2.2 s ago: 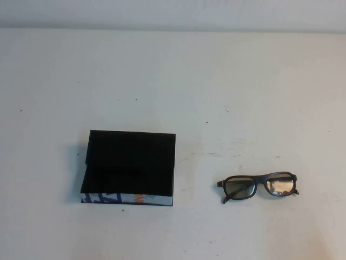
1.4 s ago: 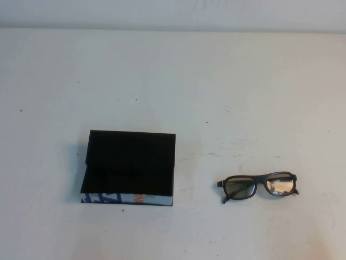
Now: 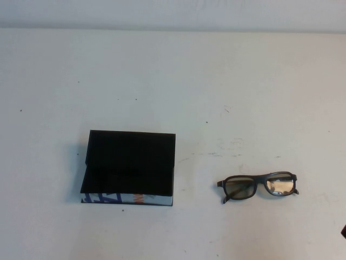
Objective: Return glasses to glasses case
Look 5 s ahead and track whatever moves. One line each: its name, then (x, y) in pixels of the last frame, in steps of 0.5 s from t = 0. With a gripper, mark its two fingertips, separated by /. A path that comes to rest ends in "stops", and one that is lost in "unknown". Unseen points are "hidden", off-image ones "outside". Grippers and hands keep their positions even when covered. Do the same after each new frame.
black-framed glasses: (258, 186) (258, 186) (258, 186) (258, 186) (258, 186) (258, 186) (258, 186) (259, 185) (254, 185) (205, 178) (142, 171)
robot's right gripper: outside (336, 238)/(336, 238) (283, 193)/(283, 193) (264, 181)/(263, 169) (261, 185)/(258, 169) (261, 191)/(257, 175) (261, 190)/(257, 176) (262, 190)/(260, 181) (262, 193)/(262, 191) (200, 172)/(200, 169) (131, 172)/(132, 169)

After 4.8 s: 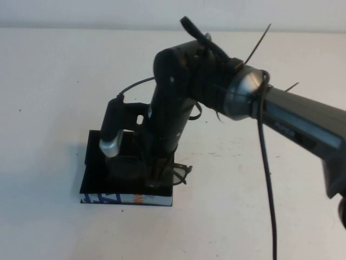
black-framed glasses: (149, 170) (131, 173) (130, 177) (129, 178) (129, 179) (129, 181) stops
robot's right gripper: (148, 172)/(149, 170) (131, 175)/(131, 172) (129, 178)/(130, 175) (126, 182)/(126, 179) (125, 182)/(126, 179) (127, 182)/(127, 179) (127, 186)/(129, 173) (128, 170)/(131, 157) (172, 121)/(172, 121) (178, 111)/(178, 111) (170, 113)/(170, 113)

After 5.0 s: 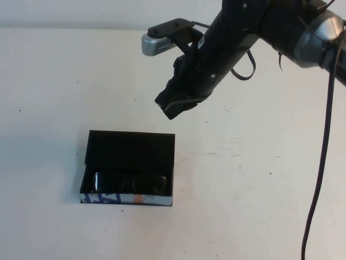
black glasses case: (129, 168) (129, 168) (129, 168) (129, 168) (128, 168) (128, 169) (127, 176) (126, 186) stops
robot's left gripper: outside (6, 211)/(6, 211) (101, 216)/(101, 216) (119, 208)/(119, 208) (119, 208)/(119, 208) (119, 207)/(119, 207) (118, 207)/(118, 207) (116, 208)/(116, 208) (93, 186)/(93, 186) outside outside
robot's right gripper: (170, 113)/(170, 113) (167, 113)/(167, 113) (166, 110)/(166, 110) (164, 105)/(164, 105) (156, 125)/(156, 125) (151, 132)/(151, 132) (139, 139)/(139, 139) (128, 171)/(128, 171) (130, 177)/(130, 177) (128, 153)/(128, 153) (206, 132)/(206, 132)

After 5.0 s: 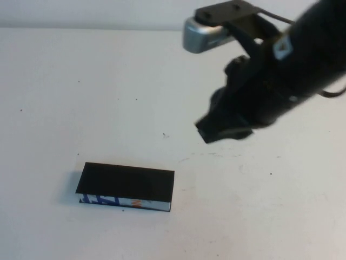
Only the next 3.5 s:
robot's right gripper: (206, 132)/(206, 132) (342, 211)/(342, 211) outside outside outside outside outside outside

